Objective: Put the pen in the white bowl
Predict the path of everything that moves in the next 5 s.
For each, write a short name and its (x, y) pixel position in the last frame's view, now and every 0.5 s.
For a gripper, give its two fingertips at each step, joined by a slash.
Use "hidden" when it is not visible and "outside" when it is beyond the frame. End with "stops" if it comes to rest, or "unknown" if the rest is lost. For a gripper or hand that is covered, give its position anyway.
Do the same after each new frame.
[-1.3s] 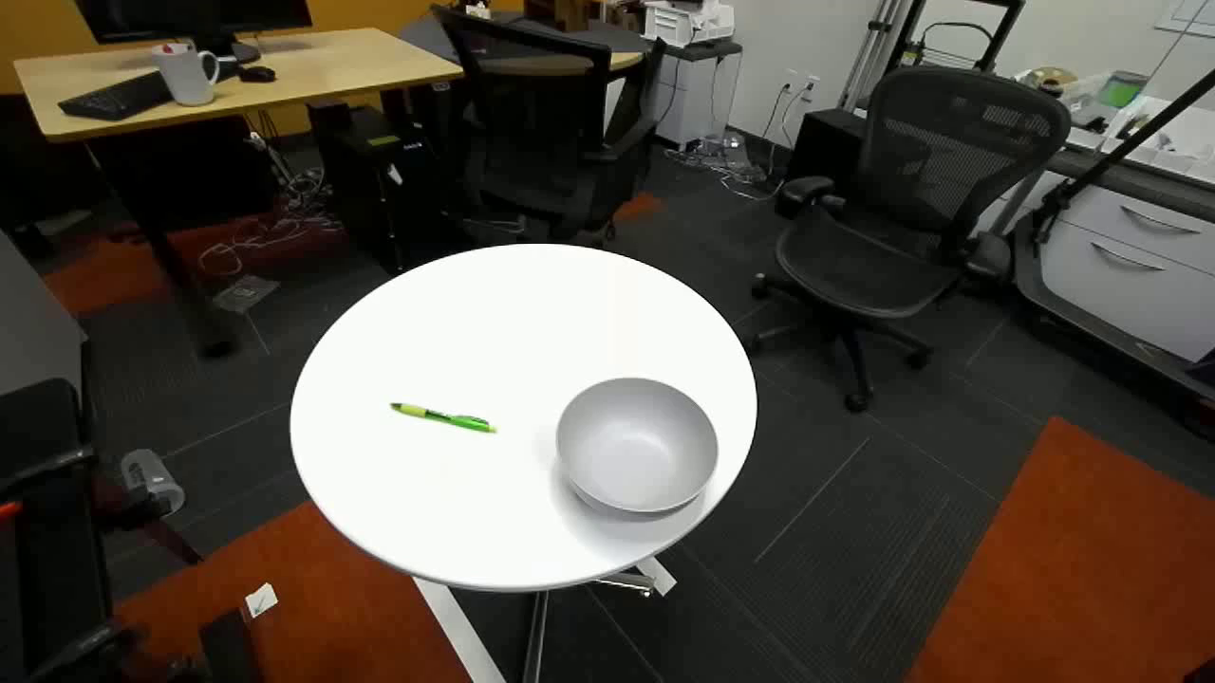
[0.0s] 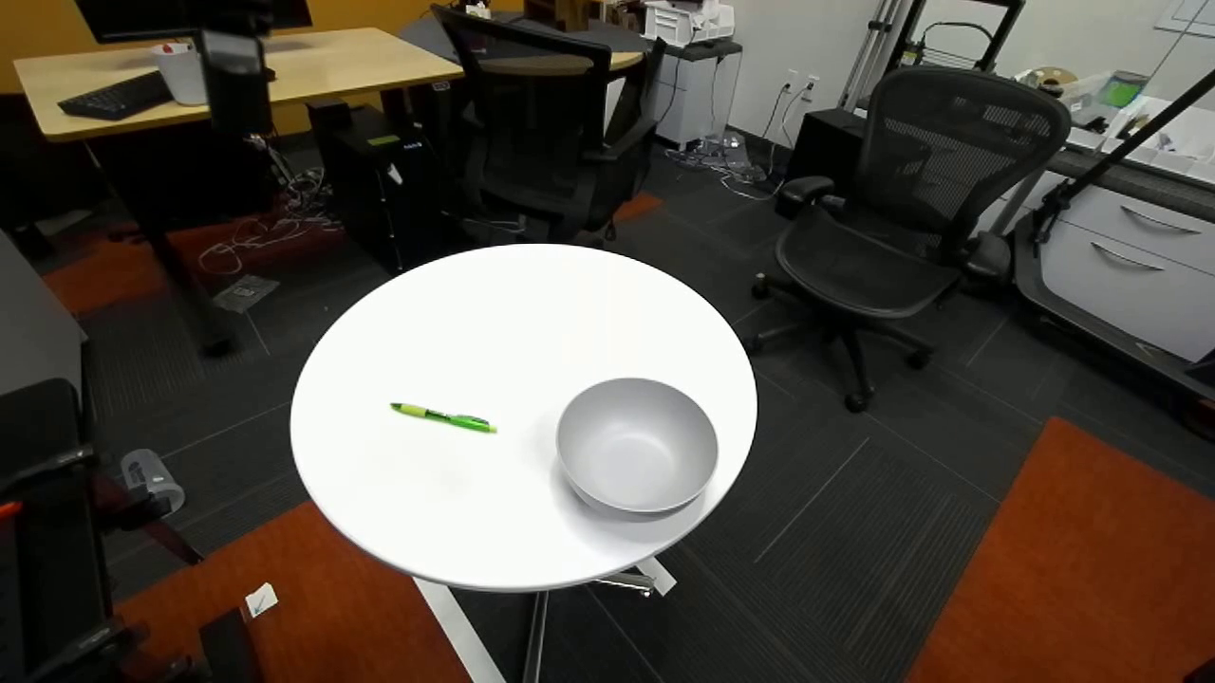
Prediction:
green pen: (444, 417) (444, 417) (444, 417) (444, 417) (444, 417) (444, 417) (444, 417) (444, 417) (447, 415) (474, 394) (544, 354)
gripper: (260, 129)/(245, 99) (283, 228)/(298, 185) (312, 318)/(338, 263) (319, 368)/(354, 314) (369, 385)/(400, 332) (407, 410)/(437, 358) (425, 422)/(455, 372) (429, 435)/(456, 391) (447, 422)/(456, 405) (473, 402)/(476, 395) (548, 357)/(550, 351)

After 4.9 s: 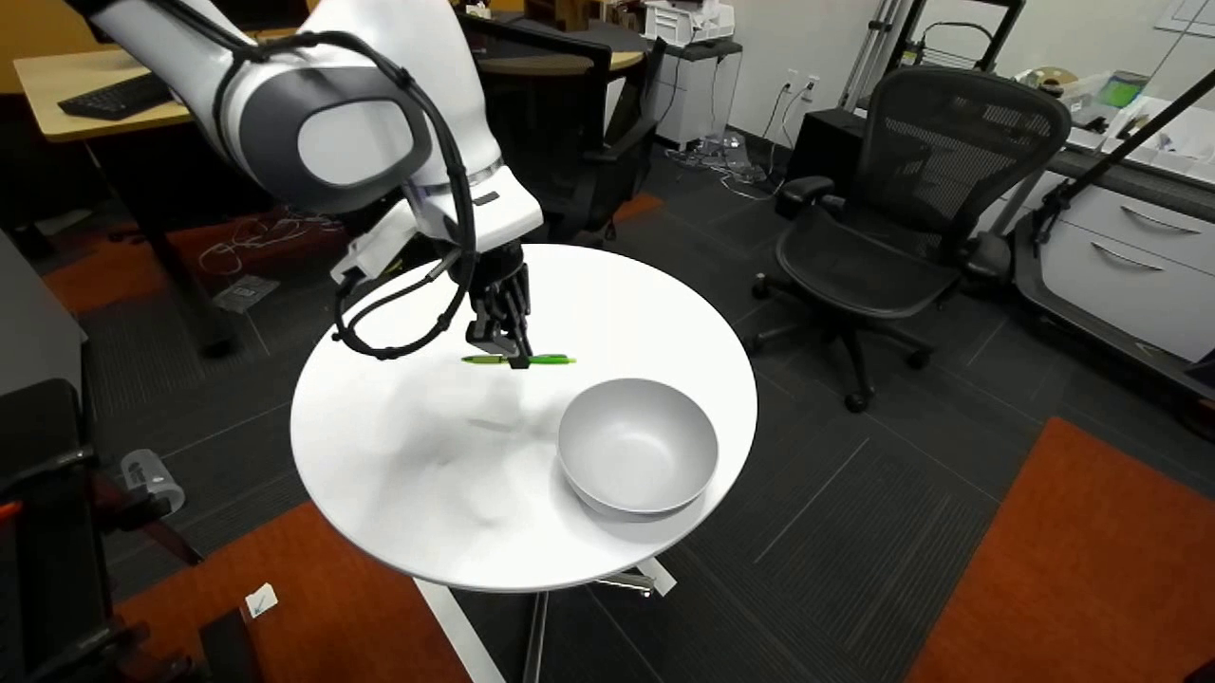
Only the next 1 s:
green pen: (518, 360) (594, 356) (638, 376)
gripper: (525, 363)/(527, 357) (598, 358)/(600, 351) (652, 384)/(653, 377)

